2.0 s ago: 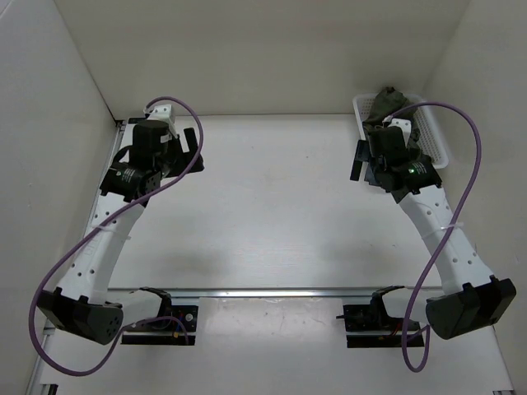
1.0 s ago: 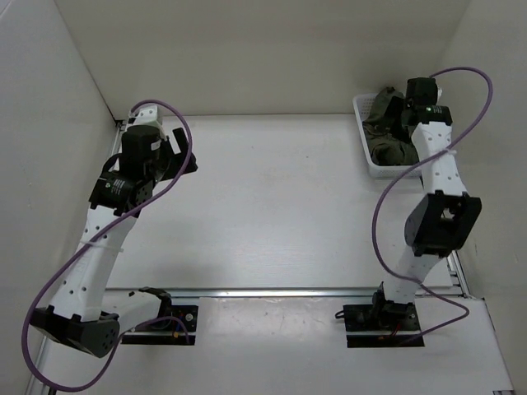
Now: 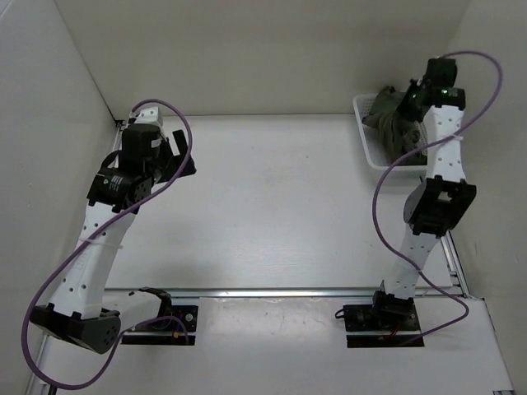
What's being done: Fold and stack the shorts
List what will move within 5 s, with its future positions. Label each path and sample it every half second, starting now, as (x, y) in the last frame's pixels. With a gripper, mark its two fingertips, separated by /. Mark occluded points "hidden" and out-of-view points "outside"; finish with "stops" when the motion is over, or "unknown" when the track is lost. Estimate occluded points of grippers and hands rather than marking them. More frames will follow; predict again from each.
olive green shorts: (398, 125) (325, 158) (268, 235) (268, 235) (268, 235) (268, 235) (263, 232) (252, 132) (244, 114) (251, 188) (264, 193)
robot's left gripper: (162, 167)/(192, 161) (145, 153)/(175, 141) (157, 182)/(182, 173) (191, 254)/(213, 240) (197, 256)/(204, 249) (198, 228)/(198, 228) (183, 211)/(183, 211) (151, 119)/(151, 119) (109, 83)/(109, 83) (83, 94)/(83, 94) (151, 111)/(170, 96)
robot's right gripper: (395, 114)/(395, 114) (331, 57)/(331, 57) (298, 178)/(313, 177) (282, 218)/(302, 218) (273, 220)/(295, 220) (278, 179)/(300, 185) (283, 190)/(283, 190) (322, 81)/(322, 81) (346, 80)/(346, 80) (382, 121)/(382, 121) (318, 118)/(335, 121)

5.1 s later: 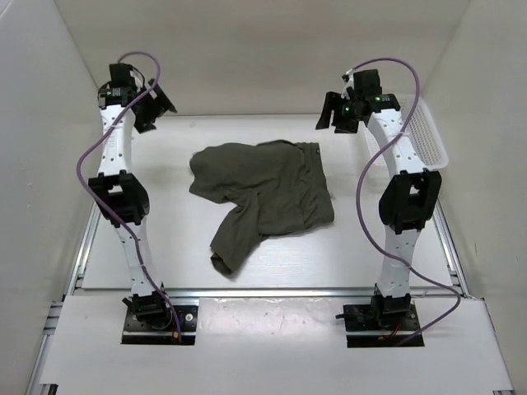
robot's left gripper: (156, 126)/(174, 110) (182, 166)/(182, 166) (209, 246)/(229, 237) (219, 238)/(219, 238) (218, 237)/(219, 236) (212, 216)/(213, 216) (190, 194)/(191, 194) (169, 206)/(187, 196) (190, 259)/(210, 245) (203, 242)/(203, 242) (200, 219)/(200, 219)
robot's right gripper: (317, 127)/(334, 130) (336, 187)/(336, 187) (326, 224)/(339, 232) (319, 214)/(333, 224) (324, 218)/(324, 218) (330, 216)/(330, 216) (330, 213)/(330, 213) (326, 208)/(336, 213) (326, 210)/(336, 215) (324, 215)/(333, 220) (333, 203)/(333, 203)

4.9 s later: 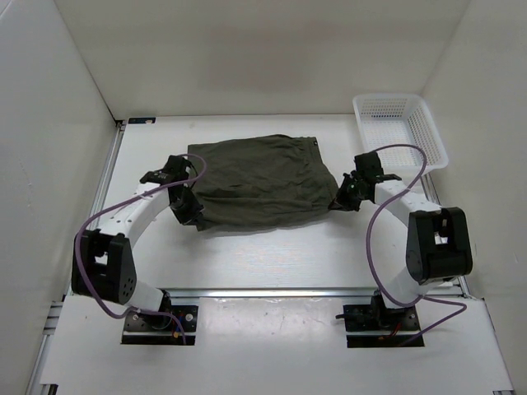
olive green shorts: (260, 184) (264, 194) (266, 200) (266, 200) (266, 200) (276, 196) (271, 181) (272, 168) stops
robot's left gripper: (201, 223)/(201, 223) (192, 230)/(192, 230) (191, 242)/(201, 236) (201, 258)/(212, 251) (207, 252)/(207, 252) (201, 233)/(201, 233) (203, 167)/(203, 167) (205, 139)/(205, 139) (194, 166)/(207, 157) (203, 202)/(223, 190) (208, 203)/(219, 196)
robot's right gripper: (331, 207)/(331, 207) (339, 207)/(339, 207) (339, 220)/(355, 227) (335, 227)/(348, 238) (338, 230)/(338, 230) (351, 221)/(351, 221) (352, 178)/(352, 178) (341, 149)/(347, 153) (330, 159)/(346, 169) (325, 178)/(345, 190) (329, 176)/(338, 181)

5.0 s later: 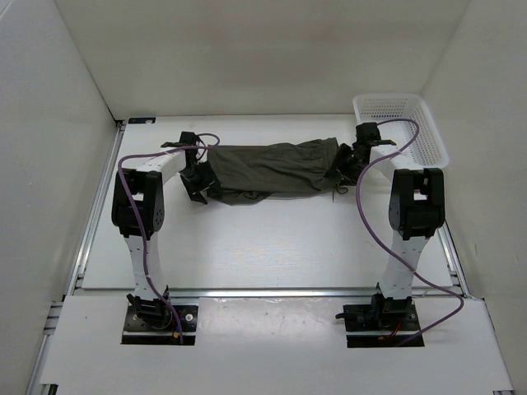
olive green shorts: (272, 170) (267, 171) (261, 189) (261, 197) (259, 197) (258, 197) (258, 197) (254, 197) (247, 194) (265, 195) (273, 198)
robot's left gripper: (207, 203)/(221, 195) (205, 197)/(205, 197) (184, 205)/(184, 205) (180, 219)/(201, 206) (181, 210)/(185, 208) (171, 203)/(191, 190) (189, 215)/(209, 204) (197, 205)/(197, 205) (198, 167)/(199, 167) (256, 158)/(257, 158) (282, 198)/(303, 206)
robot's right gripper: (327, 176)/(340, 183) (330, 178)/(330, 178) (320, 202)/(320, 202) (320, 204)/(334, 210) (327, 197)/(344, 204) (329, 198)/(346, 204) (329, 196)/(346, 202) (329, 195)/(346, 202) (329, 195)/(347, 202) (330, 196)/(347, 203) (330, 200)/(348, 207)

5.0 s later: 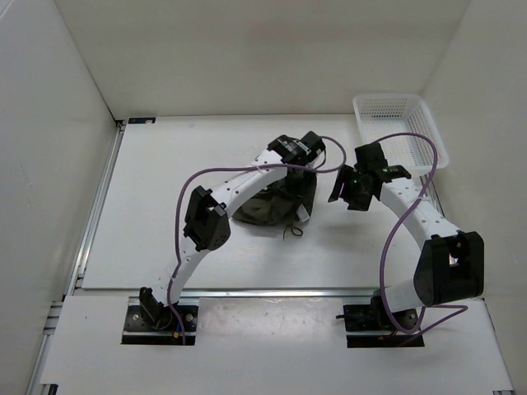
olive green shorts: (273, 198) (273, 197) (272, 198) (272, 198) (274, 197) (278, 194) (280, 193) (279, 193) (283, 199) (285, 203) (285, 203)
robot's left gripper: (284, 197)/(299, 203) (240, 160)/(264, 157) (171, 173)/(192, 162) (163, 181)/(184, 170) (165, 182)/(186, 170) (190, 190)/(211, 182) (246, 209)/(246, 209) (247, 212)/(247, 212) (247, 212)/(247, 212) (252, 200)/(252, 200) (266, 194)/(266, 194)
robot's right gripper: (330, 200)/(348, 207) (323, 198)/(341, 202) (255, 197)/(276, 187) (263, 195)/(274, 189) (289, 184)/(289, 184) (307, 168)/(325, 168) (302, 160)/(302, 160) (277, 196)/(277, 196) (302, 225)/(302, 225) (290, 205)/(290, 205) (298, 223)/(298, 223)

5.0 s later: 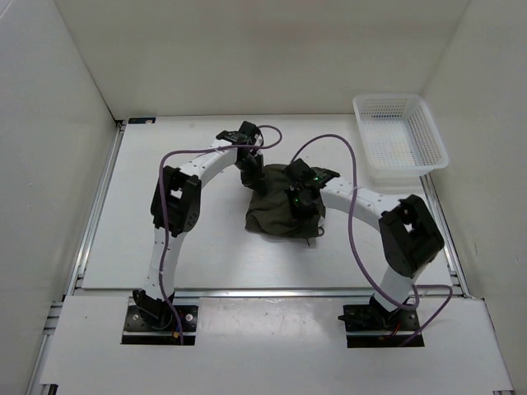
robot's left gripper: (266, 193)/(266, 193) (266, 192)/(266, 192) (265, 181)/(265, 181) (264, 182)/(264, 182) (264, 183)/(264, 183) (263, 185)/(263, 185) (263, 185)/(263, 185) (269, 171)/(269, 171) (271, 178)/(271, 178) (265, 170)/(267, 169) (222, 138)/(247, 131)
robot's right gripper: (296, 221)/(296, 221) (313, 232)/(313, 232) (285, 210)/(296, 207) (296, 217)/(296, 217) (295, 218)/(302, 216) (304, 221)/(304, 221) (303, 239)/(315, 238) (308, 186)/(308, 186) (313, 178)/(313, 178) (312, 179)/(313, 179) (335, 143)/(364, 151)

